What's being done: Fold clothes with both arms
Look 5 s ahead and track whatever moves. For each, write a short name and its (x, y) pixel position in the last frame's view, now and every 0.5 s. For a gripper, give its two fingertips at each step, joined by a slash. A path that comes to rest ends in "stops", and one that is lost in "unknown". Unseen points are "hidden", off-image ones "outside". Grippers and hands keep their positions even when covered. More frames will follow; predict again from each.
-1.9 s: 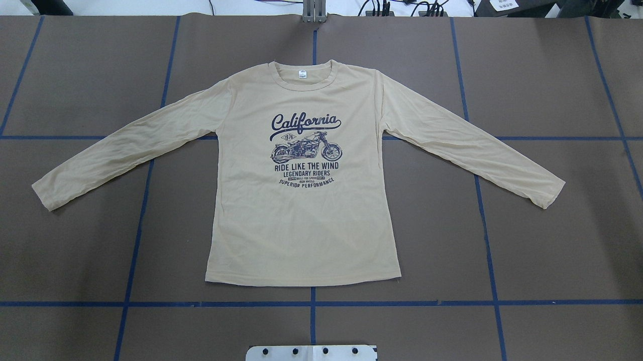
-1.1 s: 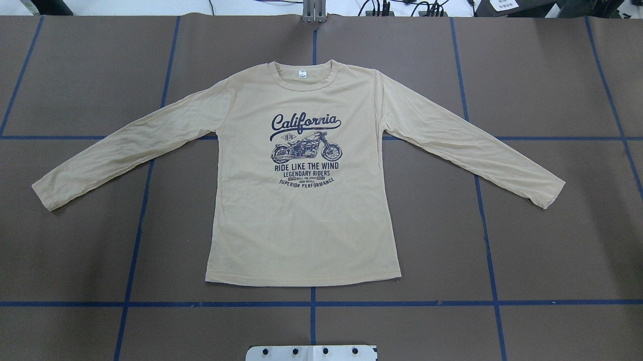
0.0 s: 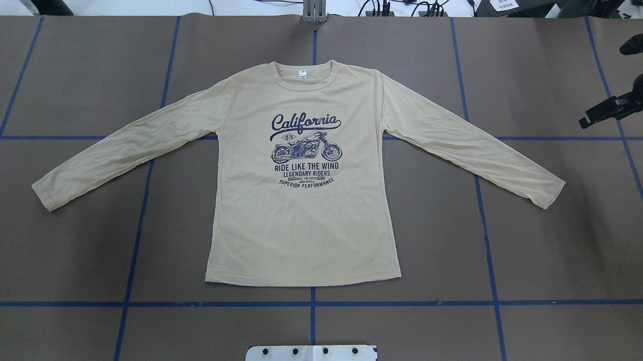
robot's right gripper: (584, 124)/(616, 116) (546, 143)/(577, 138) (538, 166)/(568, 159) (534, 181)/(564, 173) (538, 186)/(569, 178) (539, 188)/(569, 180) (539, 189)/(566, 182) (541, 190)/(560, 185) (545, 188)/(550, 187) (539, 184)/(540, 184) (500, 150)/(501, 150)

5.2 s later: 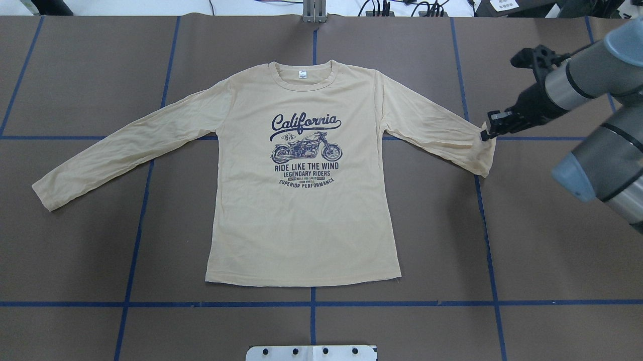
beige long-sleeve shirt: (294, 169) (291, 168) (288, 167) (283, 166) (280, 168) stops
robot's left gripper: outside outside outside outside outside outside outside outside outside outside (15, 165)/(50, 153)
robot's right gripper: (467, 126)/(468, 126) (413, 90)/(414, 91) (365, 58)/(366, 58) (309, 31)/(310, 31) (272, 43)/(273, 43) (263, 62)/(264, 62) (257, 74)/(261, 74) (239, 73)/(272, 70) (252, 69)/(291, 71) (312, 78)/(351, 82) (379, 94)/(419, 94)

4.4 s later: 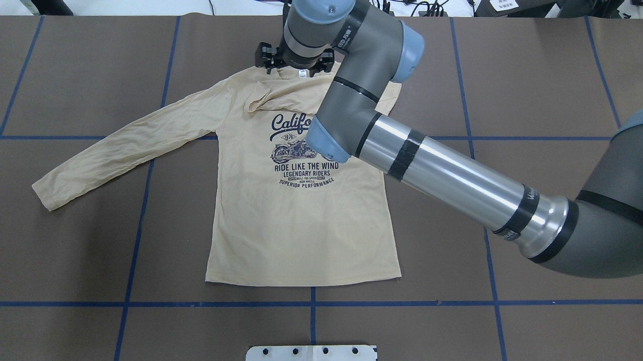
beige long-sleeve shirt: (280, 170) (280, 170) (280, 170) (280, 170) (280, 170) (280, 170) (281, 170) (282, 170) (283, 170) (290, 169) (299, 169)
robot's left gripper: outside (6, 157)/(41, 145) (25, 189)/(59, 176) (21, 196)/(56, 183) (27, 198)/(59, 188) (33, 198)/(58, 191) (46, 196)/(56, 193) (61, 199)/(62, 198) (71, 150)/(71, 149) (110, 80)/(110, 80) (191, 37)/(192, 36)
robot's right gripper: (297, 75)/(336, 79) (369, 93)/(408, 94) (400, 96)/(440, 96) (401, 96)/(441, 97) (402, 96)/(442, 97) (402, 96)/(442, 97) (405, 96)/(446, 97) (411, 100)/(451, 100) (427, 95)/(467, 98) (458, 101)/(498, 105) (465, 107)/(506, 110)

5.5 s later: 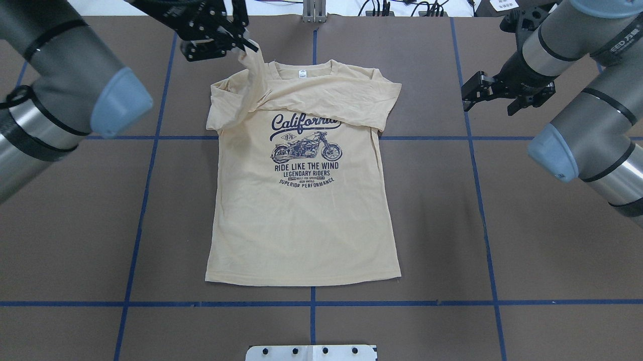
robot's left gripper: (286, 69)/(287, 68) (326, 71)/(327, 70) (349, 101)/(349, 100) (357, 133)/(364, 123) (349, 147)/(373, 120) (313, 161)/(339, 134) (250, 186)/(280, 160) (228, 195)/(258, 168) stops
robot's right gripper: (467, 109)/(507, 112) (468, 110)/(509, 114) (469, 111)/(509, 115) (469, 112)/(510, 116) (467, 112)/(508, 116) (441, 129)/(481, 134) (388, 177)/(427, 185) (365, 234)/(403, 239) (370, 254)/(407, 258) (373, 257)/(410, 261) (374, 262)/(408, 265)

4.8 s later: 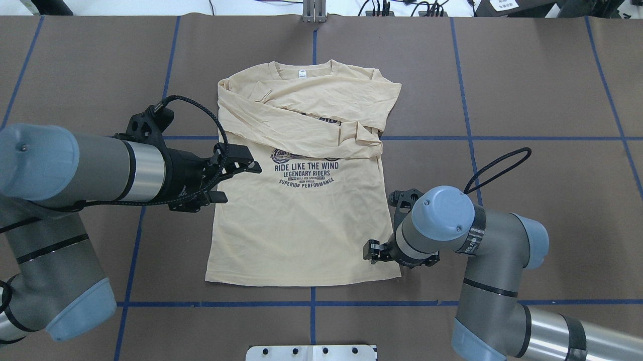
robot's left gripper: (227, 195)/(259, 168) (227, 194)/(258, 167) (227, 194)/(258, 167) (226, 194)/(257, 167) (220, 206)/(251, 180) (207, 263)/(242, 241) (202, 288)/(239, 269) (200, 289)/(235, 272) (202, 284)/(232, 270) (204, 281)/(230, 268) (207, 280)/(230, 268)
robot's right gripper: (373, 260)/(409, 263) (375, 265)/(406, 268) (380, 268)/(399, 270) (389, 268)/(390, 268) (386, 265)/(387, 265) (383, 262)/(384, 263) stops

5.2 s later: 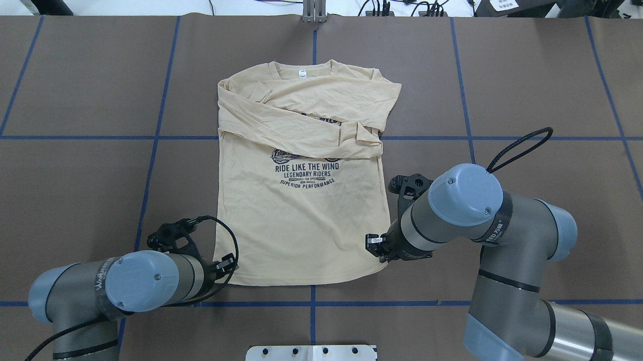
beige long-sleeve shirt: (303, 173) (303, 173) (304, 174) (307, 177) (312, 189) (317, 198) (318, 182) (318, 162) (318, 137) stops
robot's left gripper: (209, 279)/(231, 268) (217, 276)/(227, 271) (223, 267)/(224, 266) (221, 267)/(222, 266) (221, 297)/(222, 297) (228, 291)/(229, 290) (232, 221)/(233, 220) (216, 143)/(217, 143) (213, 99)/(214, 98) (221, 85)/(222, 84) (235, 83)/(235, 83)
robot's right gripper: (382, 258)/(383, 258) (382, 256)/(383, 256) (383, 255)/(384, 255) (396, 268)/(397, 268) (406, 296)/(407, 296) (401, 275)/(402, 275) (406, 218)/(407, 218) (413, 149)/(414, 149) (419, 102)/(420, 102) (407, 88)/(408, 89) (403, 89)/(404, 89)

